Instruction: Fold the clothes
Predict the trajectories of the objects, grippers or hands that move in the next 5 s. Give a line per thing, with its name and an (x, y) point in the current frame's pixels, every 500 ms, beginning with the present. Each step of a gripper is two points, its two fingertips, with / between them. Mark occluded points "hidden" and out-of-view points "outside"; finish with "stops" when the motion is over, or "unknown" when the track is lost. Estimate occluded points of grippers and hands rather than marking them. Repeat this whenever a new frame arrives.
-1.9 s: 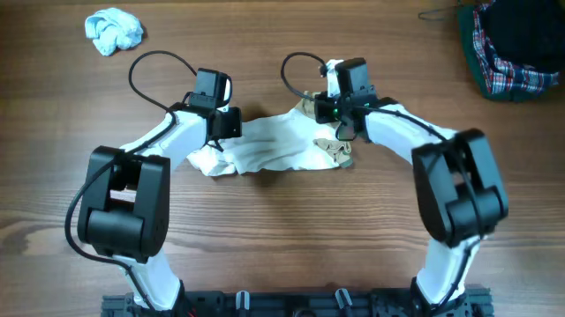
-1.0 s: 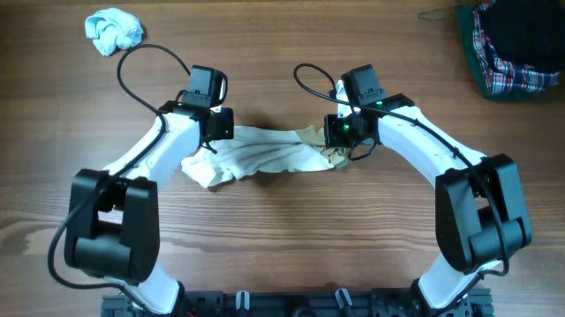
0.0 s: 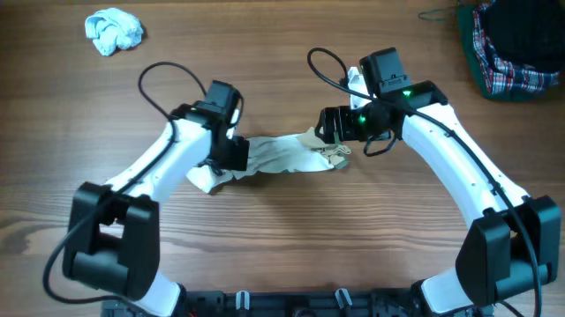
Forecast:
white and tan garment: (267, 157) (267, 157) (264, 157) (259, 159) (253, 161) (257, 160) (269, 157) stops
robot's left gripper: (212, 160)/(241, 163) (195, 173)/(217, 159) (180, 172)/(199, 158) (193, 164)/(194, 163) (183, 174)/(185, 173) (177, 166)/(178, 165) (264, 145)/(267, 145) (231, 160)/(269, 156) (218, 155)/(257, 160) (228, 161)/(237, 162) (213, 163)/(213, 163)
robot's right gripper: (317, 132)/(354, 130) (317, 132)/(354, 128) (317, 132)/(354, 127) (317, 133)/(354, 128) (308, 140)/(308, 140) (308, 155)/(308, 155) stops

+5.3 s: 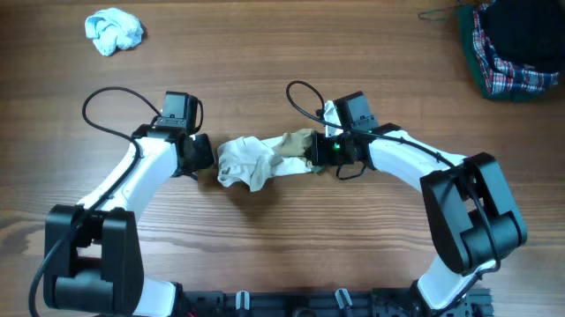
white and tan garment: (268, 158) (285, 155) (288, 154) (288, 154) (291, 153) (266, 159) (250, 160) stops
robot's right gripper: (306, 156)/(307, 156) (312, 142)/(330, 144) (328, 140)/(341, 138) (326, 145)/(336, 145) (337, 139)/(337, 139) (276, 154)/(277, 154) (222, 170)/(247, 152) (271, 138)/(304, 140) (273, 158)/(289, 160) (283, 155)/(305, 156) (276, 166)/(296, 161)

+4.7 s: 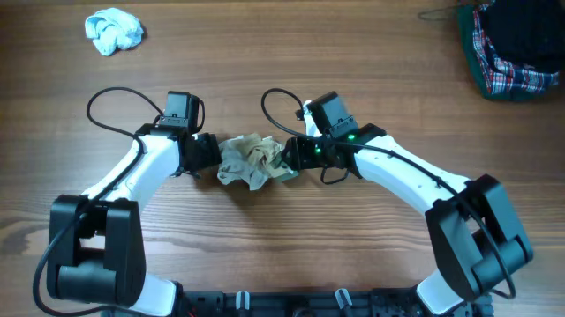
white and tan garment: (254, 160) (252, 160) (241, 161) (243, 160) (247, 159) (246, 159) (243, 157) (235, 154) (232, 152) (229, 152) (232, 149)
robot's left gripper: (187, 164)/(215, 156) (187, 164)/(215, 156) (178, 152)/(209, 144) (175, 150)/(206, 142) (239, 156)/(268, 161) (231, 146)/(252, 150) (233, 146)/(233, 147) (208, 161)/(219, 161) (177, 136)/(189, 131) (177, 137)/(190, 131) (194, 153)/(207, 147)
robot's right gripper: (283, 157)/(304, 154) (275, 160)/(282, 158) (237, 158)/(242, 156) (235, 132)/(265, 128) (290, 105)/(319, 114) (290, 107)/(320, 113) (290, 108)/(320, 113) (291, 111)/(321, 115) (233, 130)/(233, 130) (219, 150)/(219, 150) (260, 102)/(278, 105)

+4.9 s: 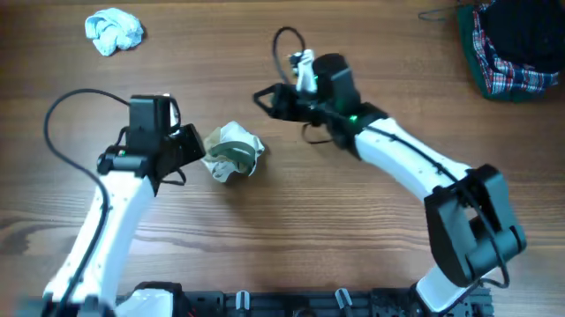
white and tan garment: (232, 151) (233, 139) (231, 138) (231, 139) (232, 139) (250, 134) (298, 129) (302, 133) (294, 134) (293, 136) (298, 132)
robot's left gripper: (186, 146)/(199, 140) (208, 142)/(218, 138) (188, 131)/(209, 123) (205, 141)/(219, 137) (207, 140)/(221, 135) (230, 135)/(235, 134) (279, 130)/(284, 128) (248, 130)/(271, 113) (181, 131)/(205, 107) (178, 131)/(203, 108) (178, 135)/(204, 112)
robot's right gripper: (255, 99)/(270, 101) (258, 110)/(278, 112) (244, 126)/(266, 127) (248, 121)/(267, 122) (253, 124)/(270, 124) (274, 108)/(289, 110) (294, 89)/(309, 93) (305, 95)/(321, 102) (292, 131)/(292, 131) (275, 148)/(275, 148) (295, 149)/(295, 149)

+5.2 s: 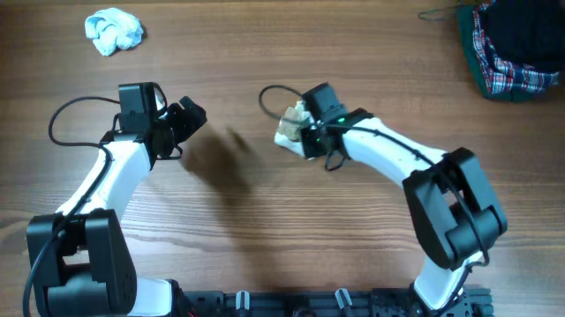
white and tan garment: (302, 129) (324, 122) (325, 122) (325, 122) (325, 120) (375, 82) (472, 7) hidden (544, 12) (545, 15) (540, 20)
robot's right gripper: (314, 142)/(314, 142) (362, 113)/(368, 114) (322, 130)/(339, 151) (328, 126)/(342, 141) (331, 129)/(332, 129) (379, 69)/(380, 69) outside outside (551, 12)/(552, 12) outside/(554, 16) outside/(512, 16)

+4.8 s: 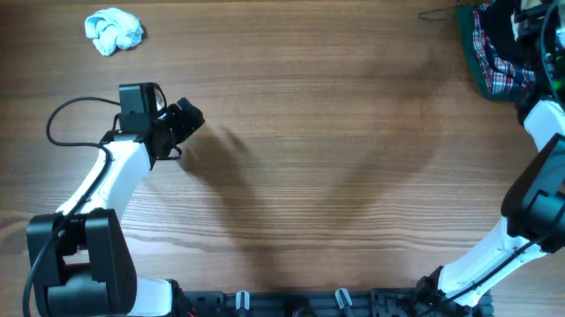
robot's left gripper: (175, 137)/(200, 114) (174, 138)/(201, 115) (168, 107)/(201, 89) (166, 120)/(201, 102) stops
robot's right gripper: outside/(522, 12) outside (430, 28)/outside (452, 8)/(477, 26) (456, 129)/(506, 147) (483, 176)/(547, 191) (483, 203)/(527, 229) (445, 153)/(478, 167) (396, 169)/(438, 163) (402, 165)/(444, 164) (402, 165)/(444, 164)

